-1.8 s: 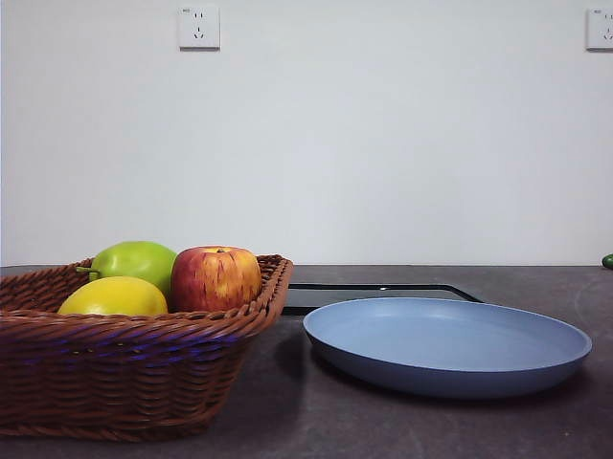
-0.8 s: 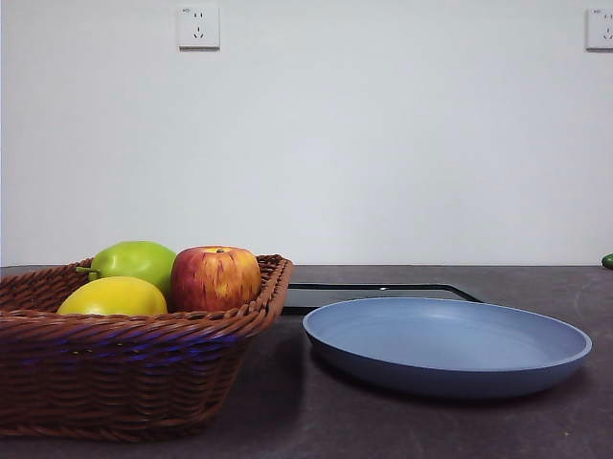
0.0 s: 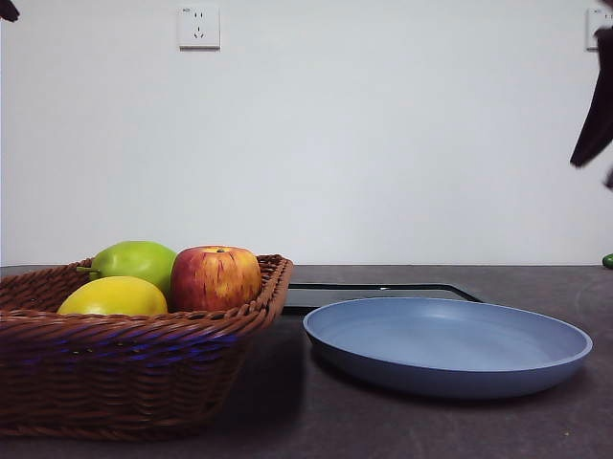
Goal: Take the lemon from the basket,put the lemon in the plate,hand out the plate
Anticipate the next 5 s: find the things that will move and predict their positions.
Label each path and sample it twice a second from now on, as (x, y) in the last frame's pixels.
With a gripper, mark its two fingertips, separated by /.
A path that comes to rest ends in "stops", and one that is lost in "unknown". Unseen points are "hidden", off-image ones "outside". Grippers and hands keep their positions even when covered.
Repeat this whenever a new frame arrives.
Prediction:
yellow lemon: (112, 313) (112, 313) (112, 313) (112, 313) (112, 313) (96, 302) (83, 293) hidden (337, 88) (342, 117) (472, 149)
blue plate: (447, 345) (447, 345) (451, 347) (456, 228) (461, 155) (462, 156) (458, 160) (424, 169) (371, 164) (371, 164) (380, 190)
left gripper: (15, 19)/(0, 67) (28, 4)/(0, 51) (28, 2)/(0, 49) (67, 35)/(11, 85) (146, 247)/(67, 258) (143, 286)/(63, 277) (142, 317)/(59, 292) outside (391, 101)/(297, 101) (394, 112)/(295, 122) outside
right gripper: (575, 165)/(607, 186) (550, 300)/(599, 320) (554, 343)/(575, 352) (558, 227)/(571, 232) (563, 156)/(577, 164) (564, 157)/(578, 165) (562, 161)/(575, 169) (535, 174)/(549, 180) (496, 171)/(513, 178) (508, 163)/(527, 172) (530, 185)/(549, 190)

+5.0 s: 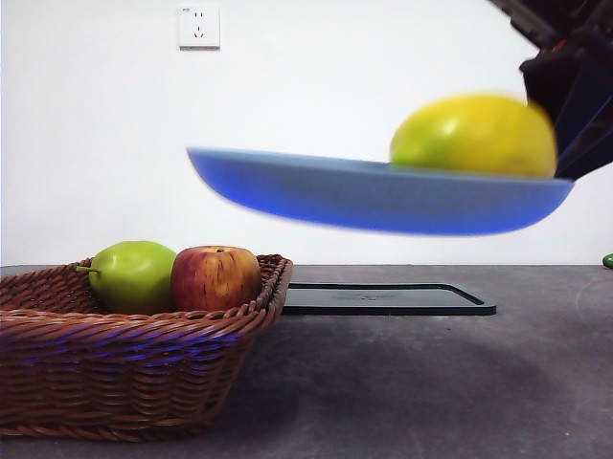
yellow lemon: (474, 147) (415, 193) (410, 257) (395, 264) (378, 268) (359, 268) (375, 268) (364, 268) stops
blue plate: (380, 189) (369, 212) (382, 262) (382, 276) (380, 286) stops
right gripper: (533, 184)/(552, 189) (467, 206)/(475, 213) (454, 262)/(462, 265) (455, 232)/(474, 241) (467, 174)/(499, 182) (524, 24)/(570, 0) outside outside outside outside outside

